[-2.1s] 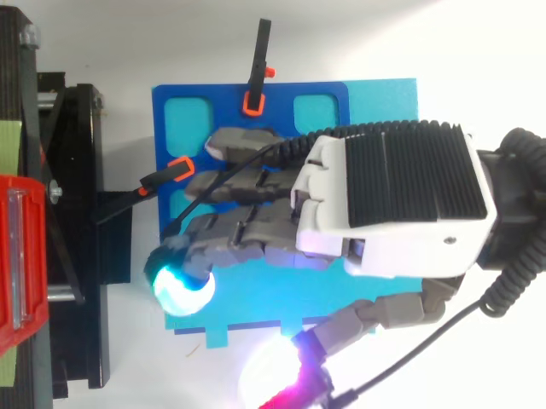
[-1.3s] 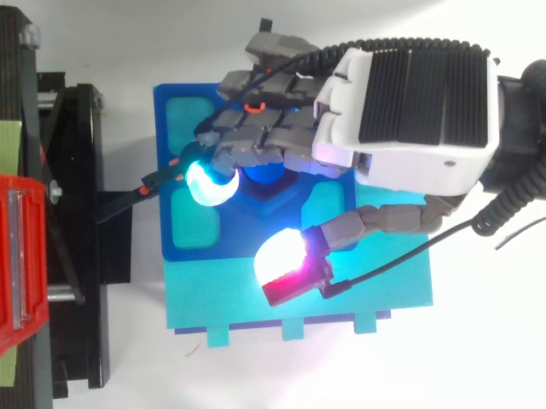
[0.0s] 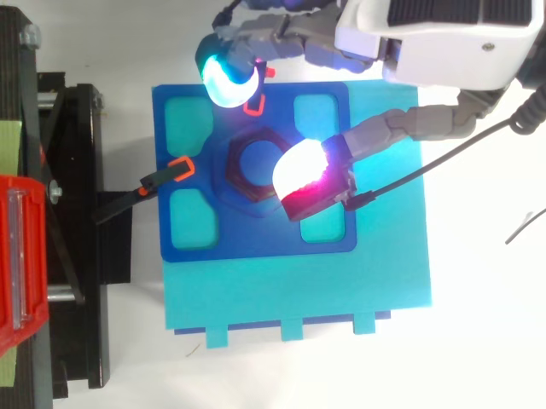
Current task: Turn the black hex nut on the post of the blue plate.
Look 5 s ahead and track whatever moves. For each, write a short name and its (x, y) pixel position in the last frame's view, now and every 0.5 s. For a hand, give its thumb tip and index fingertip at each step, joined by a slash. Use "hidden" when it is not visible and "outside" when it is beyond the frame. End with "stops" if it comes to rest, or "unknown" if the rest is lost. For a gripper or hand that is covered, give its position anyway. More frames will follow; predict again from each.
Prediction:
five-fingered robot hand: (284, 182)/(229, 91) (240, 249)/(180, 148) (241, 325)/(177, 224) (266, 302)/(206, 216) (279, 272)/(213, 193) (284, 242)/(213, 165) (289, 217)/(225, 129) (275, 258)/(210, 163) (262, 300)/(195, 197) (260, 320)/(192, 215) (277, 307)/(208, 208)

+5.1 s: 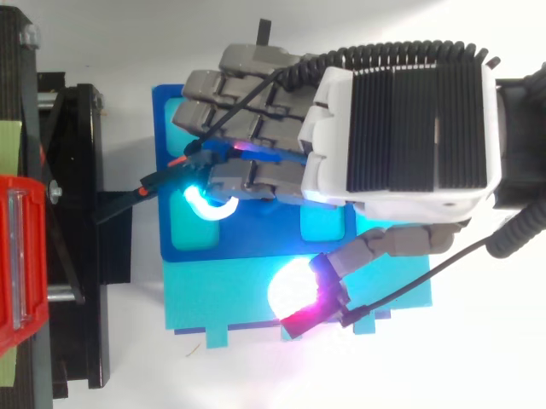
five-fingered robot hand: (280, 305)/(212, 207) (270, 279)/(212, 189) (276, 242)/(216, 152) (283, 205)/(221, 115) (268, 250)/(201, 150) (252, 308)/(185, 201) (254, 306)/(200, 204) (265, 270)/(211, 173) (276, 232)/(223, 140) (283, 210)/(225, 113) (288, 265)/(201, 178)

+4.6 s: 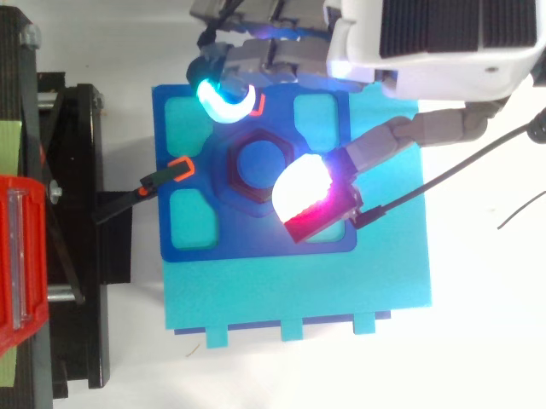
five-fingered robot hand: (284, 205)/(225, 107) (289, 279)/(195, 195) (284, 273)/(189, 207) (285, 258)/(192, 195) (290, 239)/(201, 166) (295, 219)/(211, 137) (297, 224)/(207, 137) (296, 248)/(199, 160) (293, 284)/(203, 195) (292, 294)/(209, 200) (296, 275)/(210, 180)

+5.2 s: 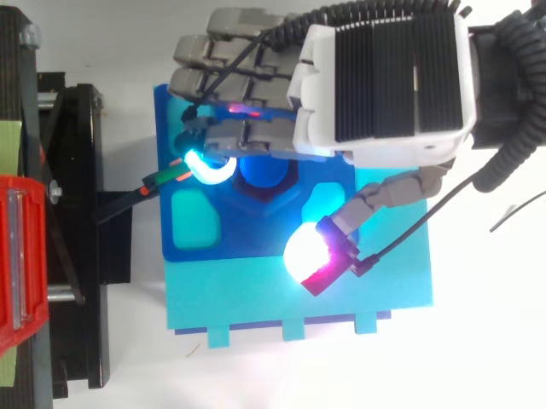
five-fingered robot hand: (298, 265)/(211, 170) (305, 241)/(216, 149) (304, 230)/(216, 135) (288, 256)/(196, 178) (279, 269)/(190, 207) (275, 264)/(193, 208) (277, 245)/(198, 188) (279, 233)/(202, 177) (279, 225)/(205, 174) (279, 222)/(206, 174) (272, 237)/(193, 179)

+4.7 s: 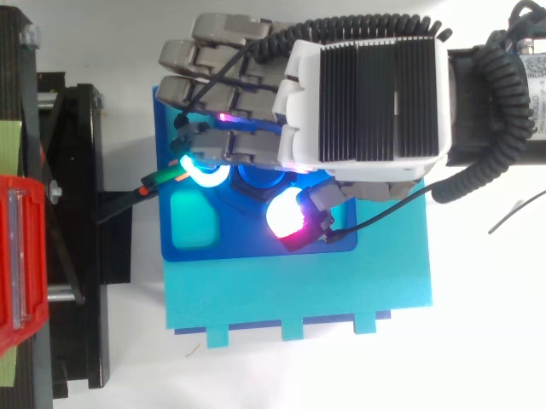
five-fingered robot hand: (279, 222)/(206, 174) (267, 247)/(184, 182) (272, 265)/(183, 185) (387, 243)/(297, 155) (467, 227)/(367, 142) (495, 219)/(387, 145) (498, 214)/(384, 148) (496, 205)/(383, 145) (496, 201)/(381, 145) (496, 197)/(379, 146) (496, 195)/(378, 146)

